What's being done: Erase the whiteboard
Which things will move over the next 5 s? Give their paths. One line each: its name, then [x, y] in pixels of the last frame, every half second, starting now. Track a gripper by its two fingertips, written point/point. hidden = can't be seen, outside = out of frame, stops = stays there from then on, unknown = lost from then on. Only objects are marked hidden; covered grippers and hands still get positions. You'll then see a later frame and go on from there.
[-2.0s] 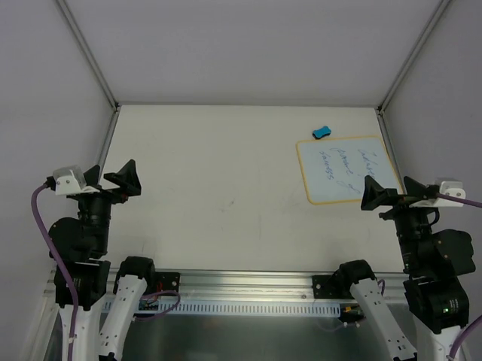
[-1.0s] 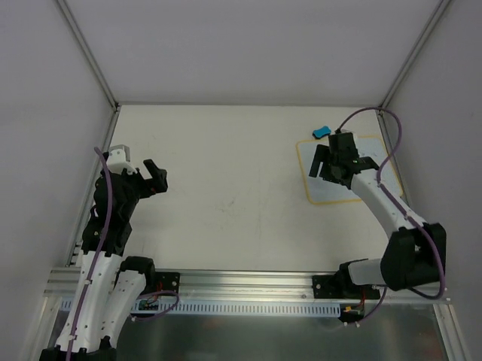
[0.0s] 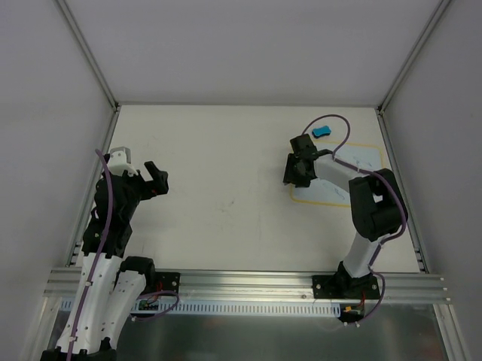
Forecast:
yellow-framed whiteboard: [340, 173] [275, 201] [264, 206] stops
blue eraser: [322, 132] [322, 132] [322, 132] hidden hidden hidden hidden hidden [318, 152] [312, 175] [310, 178]
right gripper: [285, 183]/[293, 185] [212, 201]/[220, 201] [235, 166]/[245, 167] [274, 146]/[287, 155] [305, 132]/[323, 150] [308, 130]/[322, 147] [311, 129]/[321, 143] [313, 129]/[320, 142] [315, 147]/[320, 161] [308, 170]/[317, 184] [304, 167]/[324, 186]

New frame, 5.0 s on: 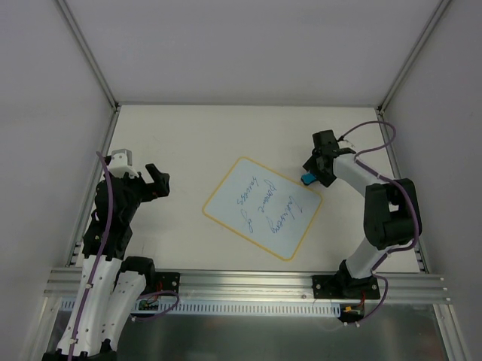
yellow-framed whiteboard: [264, 206] [264, 206] [264, 206] [264, 206] [259, 209] [253, 212] stops
blue eraser: [310, 178] [310, 178] [310, 178] [311, 178] [288, 180] [265, 182] [250, 185] [253, 194] [255, 202] [251, 210] [238, 211]
left gripper: [169, 174]/[141, 175] [169, 174]/[141, 175] [169, 174]/[141, 175] [181, 180]/[154, 178] [186, 183]/[161, 179] [192, 185]/[167, 181] [199, 191]/[178, 186] [201, 194]/[187, 189] [203, 197]/[197, 192] [204, 199]/[204, 194] [206, 199]/[205, 194]
right gripper: [304, 167]/[325, 186] [300, 162]/[319, 183] [300, 167]/[316, 183] [303, 170]/[318, 182] [281, 175]/[295, 182] [259, 180]/[272, 183] [245, 185]/[257, 184] [247, 194]/[259, 193] [249, 202]/[261, 201] [246, 211]/[258, 209] [232, 212]/[245, 209]

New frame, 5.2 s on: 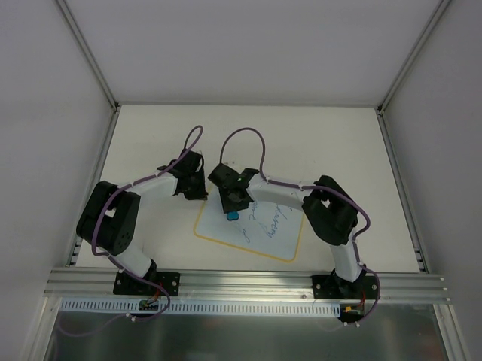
blue eraser: [232, 212] [245, 185] [241, 189] [240, 193] [247, 193] [258, 195] [258, 204] [261, 202] [259, 199] [265, 202] [270, 212]
right gripper: [225, 212]/[239, 210] [237, 184]/[252, 183] [234, 188]/[248, 187] [233, 192]/[246, 191] [241, 190]/[254, 192] [250, 192]/[264, 194] [250, 202]/[265, 203] [253, 200]/[267, 201] [253, 197]/[266, 199] [258, 199]/[272, 203] [264, 208]/[277, 213]

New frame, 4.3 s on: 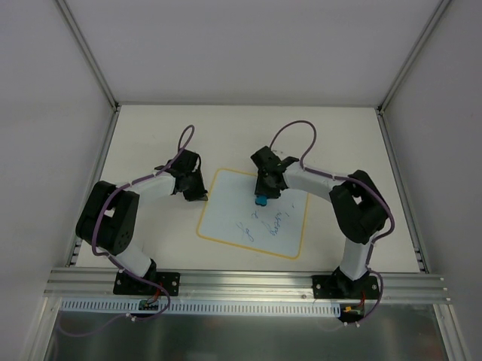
blue eraser: [262, 198] [268, 207] [273, 217] [283, 221] [246, 216] [265, 225] [265, 228] [241, 224] [244, 227] [246, 230] [239, 233]
right gripper: [255, 194]/[269, 198] [261, 204]/[275, 208] [267, 213]/[280, 218] [276, 217]/[289, 222] [239, 213]/[253, 215] [258, 223]/[272, 224] [258, 226]/[272, 226] [234, 224]/[248, 222] [236, 227]/[250, 225] [238, 230]/[253, 228] [231, 235]/[247, 232]

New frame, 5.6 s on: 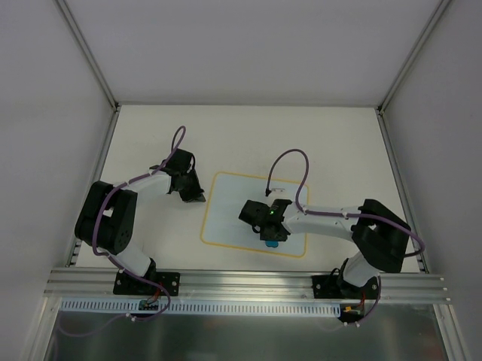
blue eraser: [272, 238] [250, 233] [260, 228] [255, 229] [241, 229] [263, 209] [309, 189] [334, 179] [339, 177] stops
left gripper: [205, 201]/[203, 193] [202, 204]/[205, 200] [198, 216]/[208, 212] [200, 220]/[205, 216] [202, 219]/[203, 214] [204, 218]/[203, 213] [203, 216]/[205, 212] [201, 214]/[207, 212] [190, 191]/[200, 187] [171, 148]/[145, 146] [134, 157]/[95, 162]
right gripper: [263, 239]/[280, 240] [242, 234]/[258, 234] [252, 229]/[268, 230] [247, 230]/[262, 231] [233, 229]/[248, 229] [255, 207]/[270, 210] [300, 184]/[316, 191] [326, 172]/[342, 182] [337, 166]/[363, 181] [367, 166]/[386, 177] [385, 170]/[422, 181]

